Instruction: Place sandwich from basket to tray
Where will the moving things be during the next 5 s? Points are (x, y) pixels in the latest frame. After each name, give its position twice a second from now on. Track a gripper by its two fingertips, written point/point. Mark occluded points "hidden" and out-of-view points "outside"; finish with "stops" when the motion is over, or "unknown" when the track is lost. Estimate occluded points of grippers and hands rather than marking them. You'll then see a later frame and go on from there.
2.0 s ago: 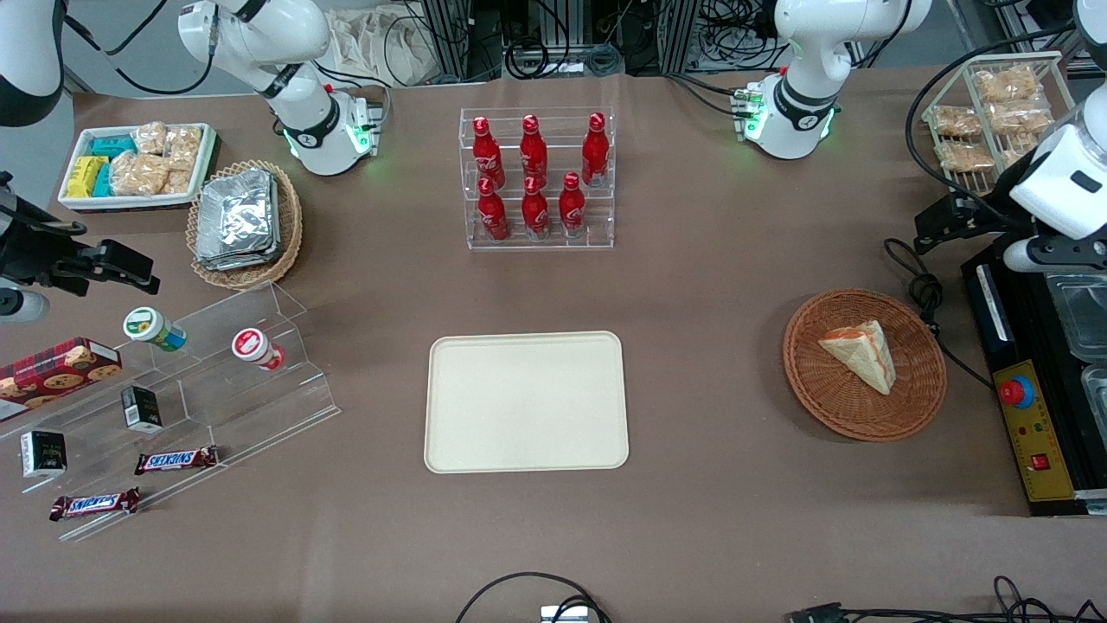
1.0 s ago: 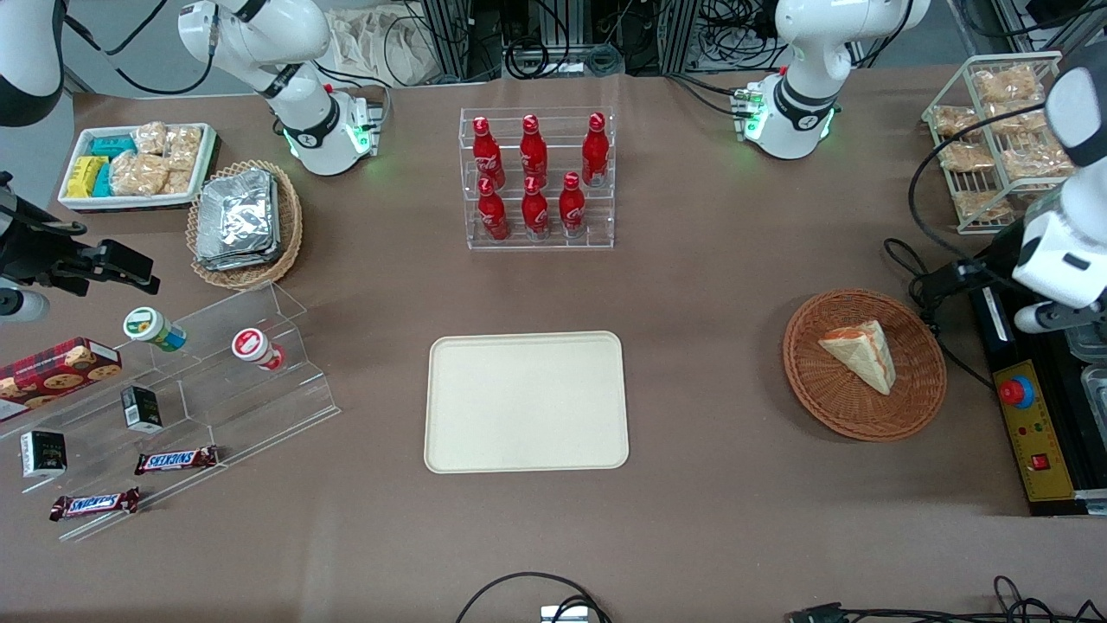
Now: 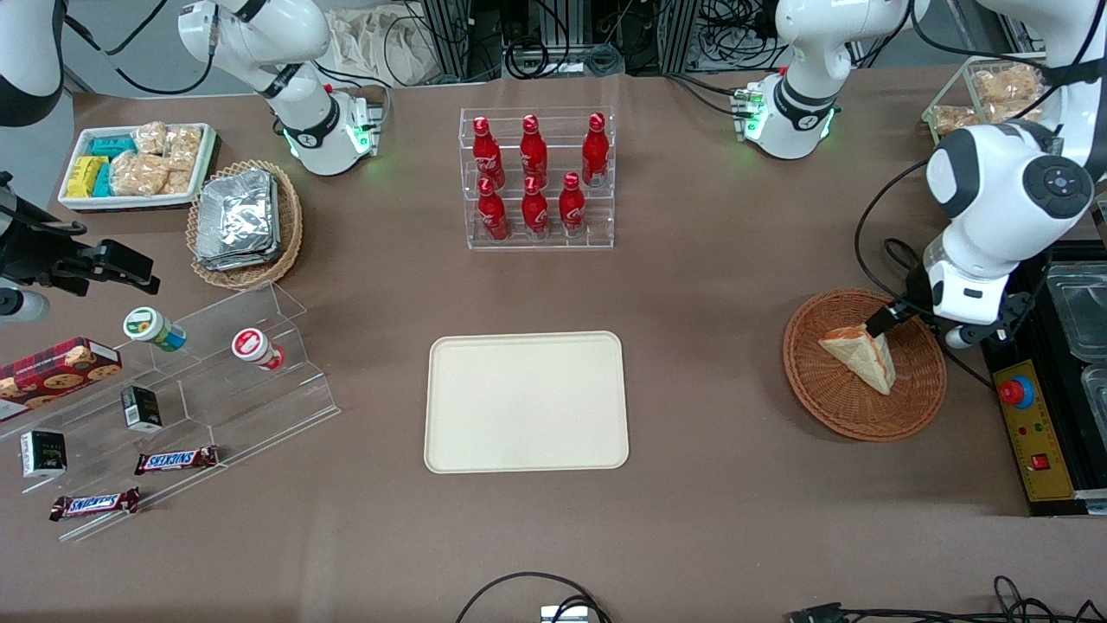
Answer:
triangular sandwich: (863, 353) (863, 353) (863, 353) (863, 355) (864, 357) (852, 359) (827, 366) (782, 376) (720, 385) (650, 392) (610, 392)
gripper: (874, 330)/(914, 306) (866, 349)/(898, 323) (860, 356)/(888, 329) (863, 353)/(875, 340) (864, 351)/(872, 346) (853, 345)/(863, 343) (827, 350)/(838, 350) (784, 351)/(795, 353) (716, 359)/(727, 361) (646, 372)/(656, 373) (611, 375)/(621, 376)

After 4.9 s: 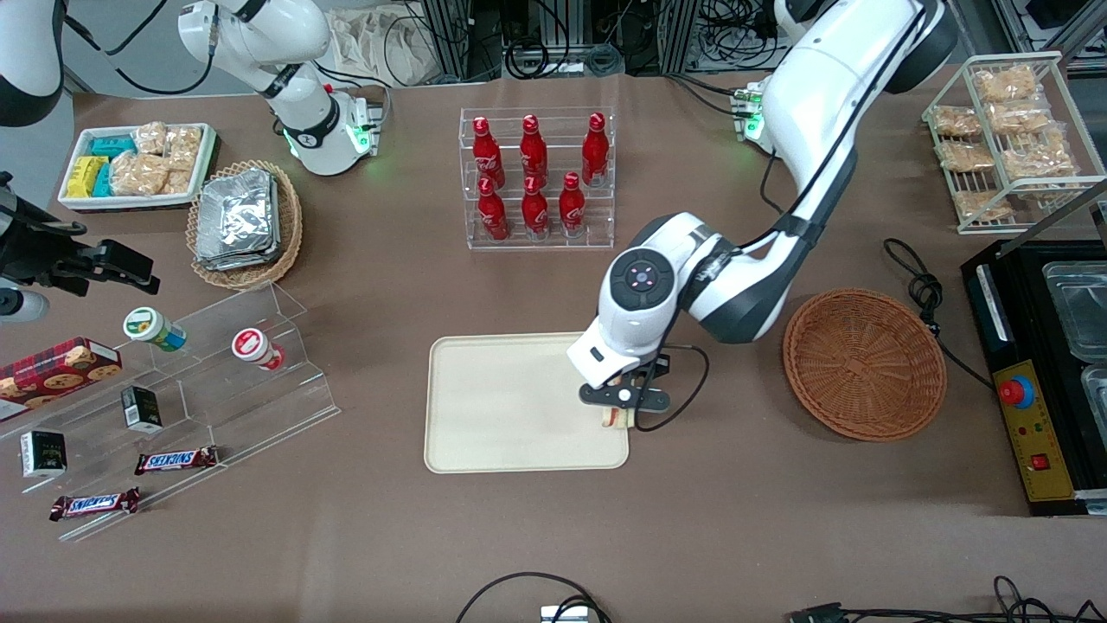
triangular sandwich: (616, 393) (596, 391) (586, 389) (586, 388) hidden hidden (586, 388) stops
gripper: (619, 375)/(628, 376) (594, 377)/(603, 378) (587, 377)/(595, 378) (585, 377)/(598, 379) (576, 382)/(613, 382) (579, 397)/(628, 390) (649, 419)/(705, 399) (746, 405)/(808, 380) (827, 369)/(894, 349) (888, 330)/(960, 318) (926, 273)/(1002, 265)

